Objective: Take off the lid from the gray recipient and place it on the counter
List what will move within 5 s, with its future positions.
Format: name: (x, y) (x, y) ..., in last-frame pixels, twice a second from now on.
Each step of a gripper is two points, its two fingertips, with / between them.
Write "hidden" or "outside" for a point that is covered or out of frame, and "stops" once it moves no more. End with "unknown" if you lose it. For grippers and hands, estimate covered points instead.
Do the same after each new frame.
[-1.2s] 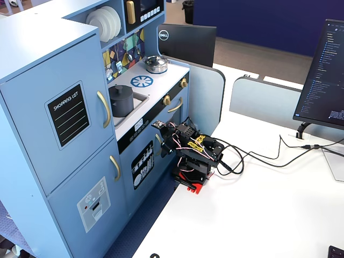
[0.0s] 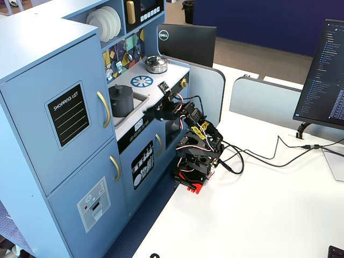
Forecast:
gray pot lid: (120, 92) (120, 92) (120, 92) (120, 92) (120, 90) (128, 85) (147, 79) (151, 81) (151, 85) (152, 89) (152, 89)
black robot gripper: (144, 118)/(143, 112) (129, 97)/(137, 91) (120, 96)/(128, 90) (116, 94)/(122, 89) (115, 91)/(118, 87) (123, 84)/(126, 81) (143, 76)/(146, 75) (147, 78)/(151, 77) (147, 83)/(151, 81) (145, 86)/(152, 84) (144, 82)/(155, 80)

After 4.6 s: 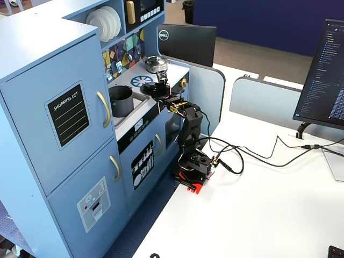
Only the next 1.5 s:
black robot gripper: (144, 85)/(154, 83) (144, 81)/(155, 80) (151, 117)/(155, 113) (160, 152)/(160, 150)

